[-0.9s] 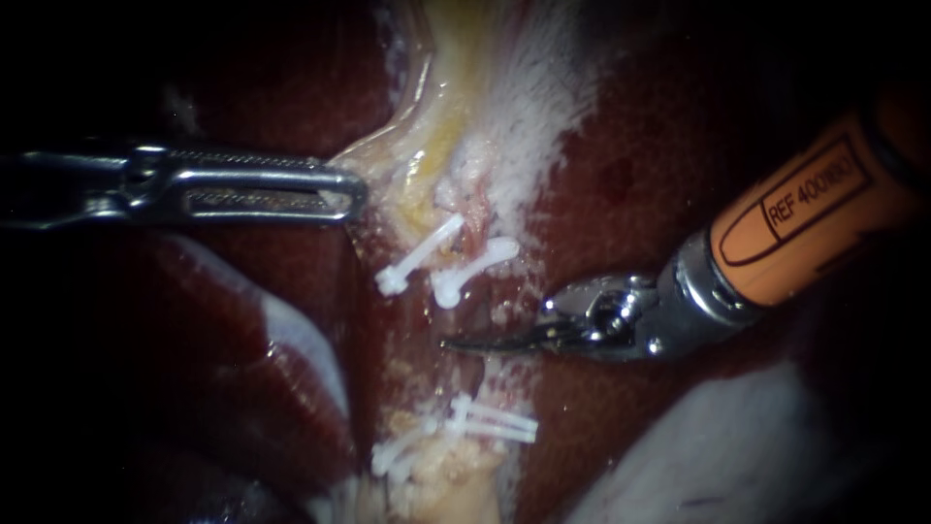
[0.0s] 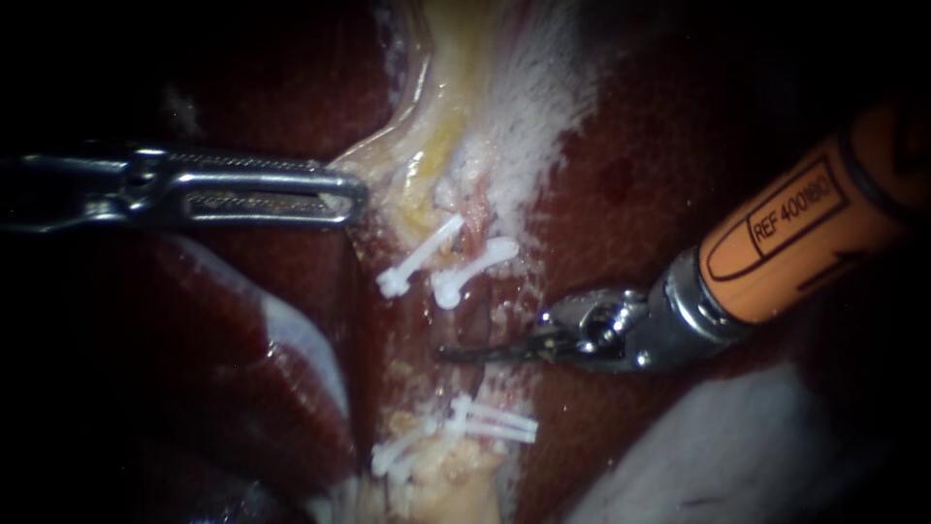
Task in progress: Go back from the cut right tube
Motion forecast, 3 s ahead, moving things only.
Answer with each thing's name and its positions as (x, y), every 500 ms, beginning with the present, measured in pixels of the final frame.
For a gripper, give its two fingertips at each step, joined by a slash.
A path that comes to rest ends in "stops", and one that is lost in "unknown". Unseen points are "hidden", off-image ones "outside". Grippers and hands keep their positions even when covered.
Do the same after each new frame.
white surgical clip: (419, 258) (418, 259) (414, 259) (411, 258) (416, 261) (434, 269) (452, 276)
left gripper (fenestrated forceps): (365, 189)/(364, 210) (363, 190)/(361, 211) (359, 191)/(357, 211) (354, 190)/(353, 210) (358, 195)/(356, 215) (376, 213)/(375, 233) (394, 231)/(393, 251)
right gripper (curved scissors): (438, 354)/(436, 357) (455, 339)/(438, 375) (510, 324)/(504, 380) (559, 302)/(568, 371) (573, 284)/(587, 359) (569, 289)/(583, 363) (565, 294)/(578, 368)

